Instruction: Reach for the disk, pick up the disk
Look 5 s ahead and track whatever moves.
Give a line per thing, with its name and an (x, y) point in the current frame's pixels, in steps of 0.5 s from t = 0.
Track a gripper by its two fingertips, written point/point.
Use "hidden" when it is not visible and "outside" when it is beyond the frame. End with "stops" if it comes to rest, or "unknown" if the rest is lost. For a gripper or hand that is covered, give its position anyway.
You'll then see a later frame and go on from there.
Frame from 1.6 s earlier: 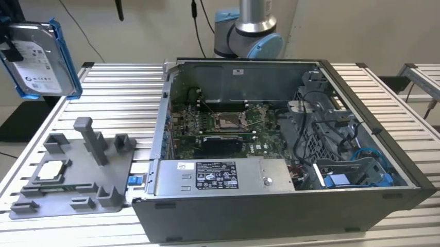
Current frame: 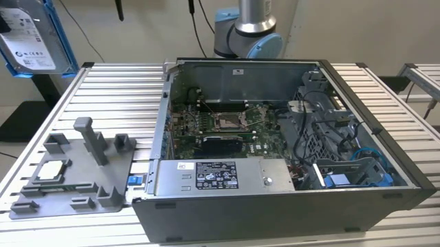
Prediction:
hard disk in blue caddy: (31, 37) (27, 31) (24, 24) (24, 23) (24, 23) (26, 23) (28, 23) (28, 23) (31, 23) (36, 23) (42, 23)
gripper: (11, 30)/(11, 30) (2, 16)/(2, 16) (0, 13)/(0, 13) outside outside (2, 12)/(2, 12) (5, 12)/(5, 12) (5, 12)/(5, 12) (8, 12)/(8, 12) (14, 13)/(14, 13) (20, 13)/(20, 13)

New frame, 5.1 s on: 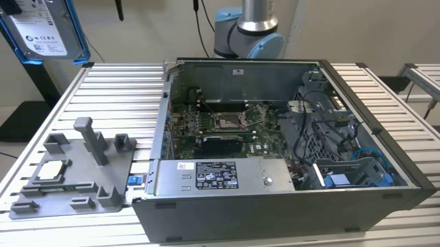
hard disk in blue caddy: (43, 23) (49, 23) (56, 23) (64, 23) (73, 23) (80, 23) (89, 23) (97, 23) (106, 23) (114, 23) (122, 23)
gripper: (21, 13)/(21, 13) (29, 13)/(29, 13) (38, 13)/(38, 13) (47, 13)/(47, 13) (56, 13)/(56, 13) (64, 13)/(64, 13) (72, 13)/(72, 13) (81, 13)/(81, 13) (91, 13)/(91, 13) (100, 13)/(100, 13) (109, 14)/(109, 14)

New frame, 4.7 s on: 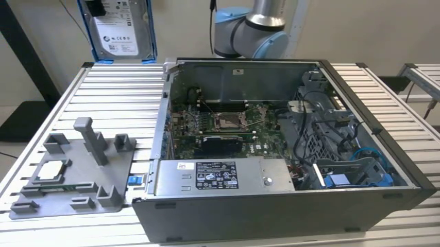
hard disk in blue caddy: (118, 23) (126, 23) (134, 23) (142, 23) (150, 23) (158, 23) (166, 22) (173, 22) (180, 22) (187, 22) (194, 22)
gripper: (104, 14)/(104, 14) (112, 14)/(112, 14) (121, 14)/(121, 14) (129, 14)/(129, 14) (137, 14)/(137, 14) (145, 14)/(145, 14) (153, 14)/(153, 14) (160, 14)/(160, 14) (167, 14)/(167, 14) (174, 14)/(174, 14) (180, 15)/(180, 15)

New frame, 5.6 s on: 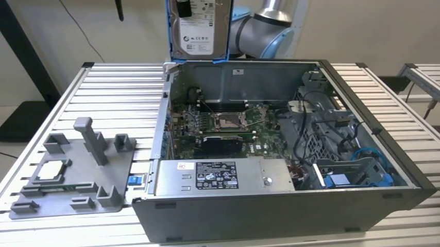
hard disk in blue caddy: (200, 22) (206, 22) (213, 22) (222, 22) (228, 22) (234, 22) (239, 22) (245, 22) (252, 22) (259, 22) (264, 22)
gripper: (188, 15)/(188, 15) (194, 15)/(194, 15) (201, 15)/(201, 15) (208, 15)/(208, 15) (215, 15)/(215, 15) (221, 15)/(221, 15) (227, 15)/(227, 15) (233, 15)/(233, 15) (239, 15)/(239, 15) (245, 15)/(245, 15) (251, 15)/(251, 15)

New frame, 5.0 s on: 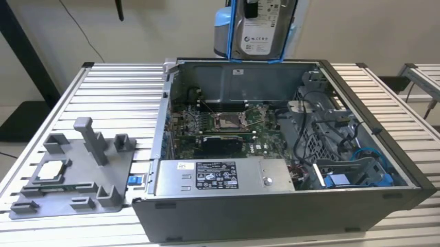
hard disk in blue caddy: (264, 22) (271, 22) (277, 22) (283, 22) (288, 22) (294, 22) (299, 22) (305, 22) (310, 22) (316, 22) (320, 22)
gripper: (251, 15)/(251, 15) (257, 16)/(257, 16) (263, 16)/(263, 16) (269, 16)/(269, 16) (275, 16)/(275, 16) (280, 16)/(280, 16) (286, 16)/(286, 16) (291, 16)/(291, 16) (296, 16)/(296, 16) (301, 16)/(301, 16) (306, 16)/(306, 16)

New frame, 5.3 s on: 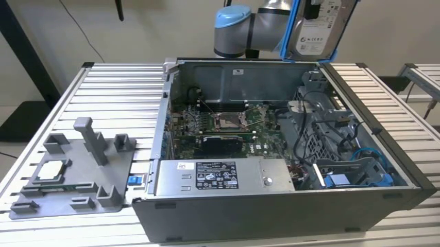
hard disk in blue caddy: (323, 22) (325, 22) (326, 22) (327, 23) (328, 24) (330, 26) (333, 29) (336, 32) (338, 34) (342, 38) (344, 41)
gripper: (309, 16)/(309, 16) (311, 16)/(311, 16) (311, 16)/(311, 16) (312, 17)/(312, 17) (313, 19)/(313, 19) (315, 21)/(315, 21) (318, 25)/(318, 25) (321, 28)/(321, 28) (323, 31)/(323, 31) (326, 35)/(326, 35) (329, 39)/(329, 39)

